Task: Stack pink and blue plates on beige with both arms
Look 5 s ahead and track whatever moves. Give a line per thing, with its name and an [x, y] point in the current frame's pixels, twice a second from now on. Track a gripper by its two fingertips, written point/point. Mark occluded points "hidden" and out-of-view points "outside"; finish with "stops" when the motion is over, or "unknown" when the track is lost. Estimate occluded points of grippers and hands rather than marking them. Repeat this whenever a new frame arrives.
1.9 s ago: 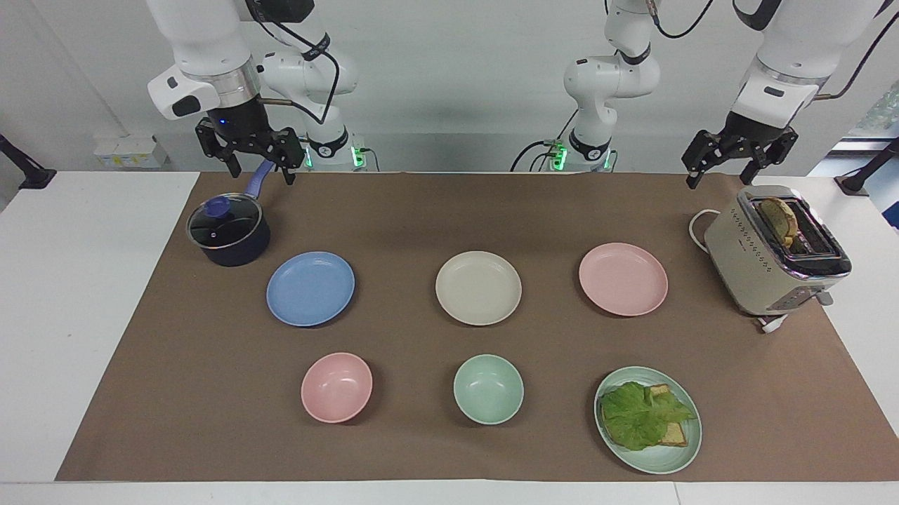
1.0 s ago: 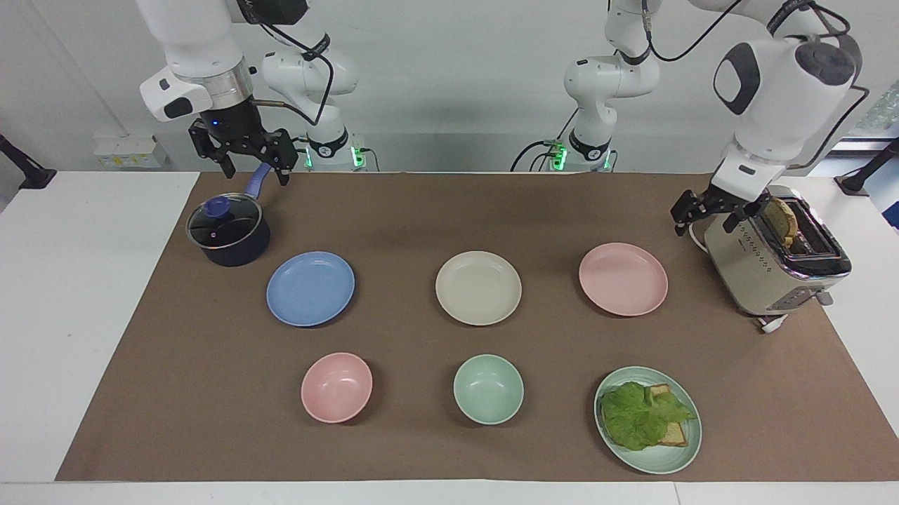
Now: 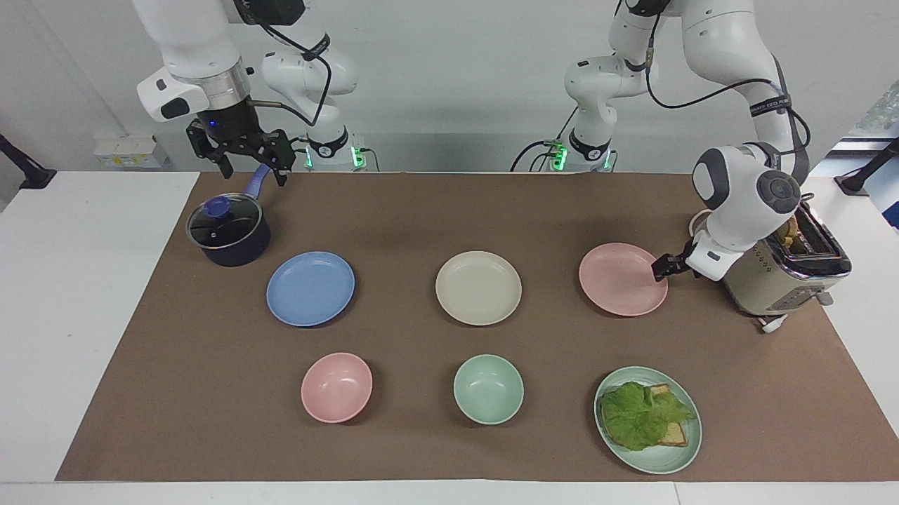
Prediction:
pink plate: [622, 279] [622, 279] [621, 279] [621, 279] [618, 272] [568, 258] [494, 269] [476, 283] stops
robot's left gripper: [653, 276]/[689, 272] [655, 272]/[672, 270] [656, 271]/[669, 269] [655, 268]/[658, 268] [656, 257]/[658, 257] [623, 239]/[624, 239] [516, 262]/[517, 262] [514, 271]/[521, 270] [560, 271]/[597, 266] [659, 229]/[703, 226] [678, 198]/[725, 196]
robot's right gripper: [229, 175]/[279, 182] [230, 175]/[280, 182] [230, 175]/[280, 182] [230, 175]/[279, 182] [229, 176]/[279, 183] [225, 180]/[275, 186] [212, 187]/[262, 193] [211, 241]/[258, 244] [229, 277]/[271, 278] [246, 292]/[281, 291] [261, 291]/[289, 290]

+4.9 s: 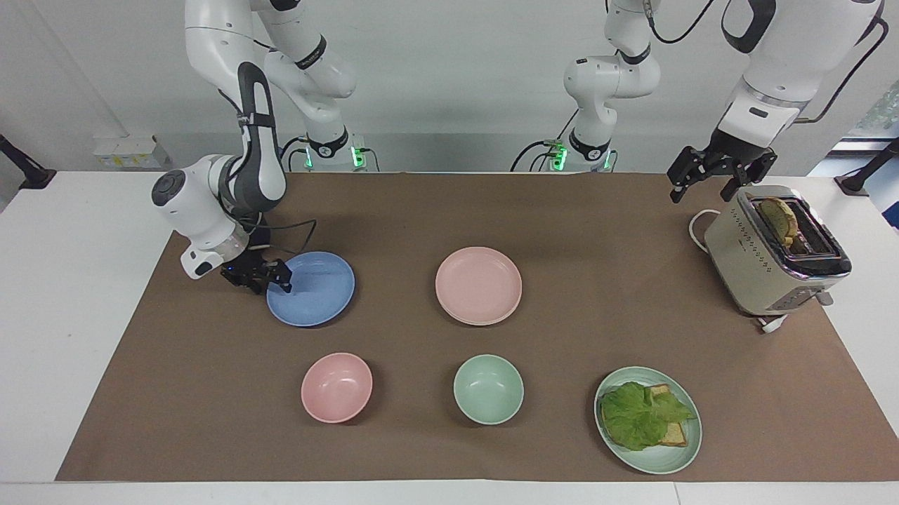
blue plate: [310, 288] [310, 288] [310, 288] [332, 279] [361, 271] [429, 275] [474, 283] stops
robot's right gripper: [259, 292]/[288, 290] [264, 291]/[288, 290] [261, 287]/[276, 285] [269, 283]/[270, 283] [319, 269]/[320, 269] [406, 268]/[408, 268] [432, 276]/[433, 276] [439, 275]/[441, 275] [437, 272]/[440, 272] [414, 269]/[441, 272] [313, 248]/[355, 253]

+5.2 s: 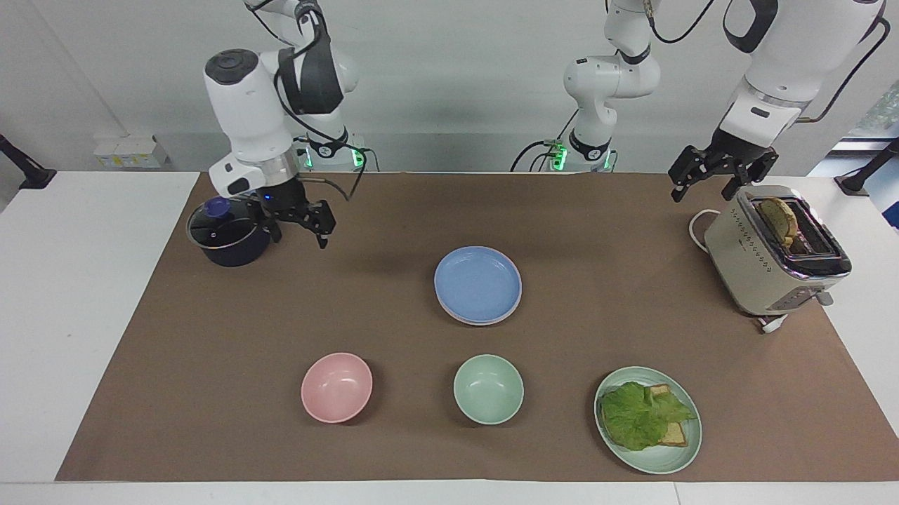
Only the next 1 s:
robot's right gripper: [268, 234]/[311, 239] [227, 189]/[276, 195] [225, 181]/[276, 187]

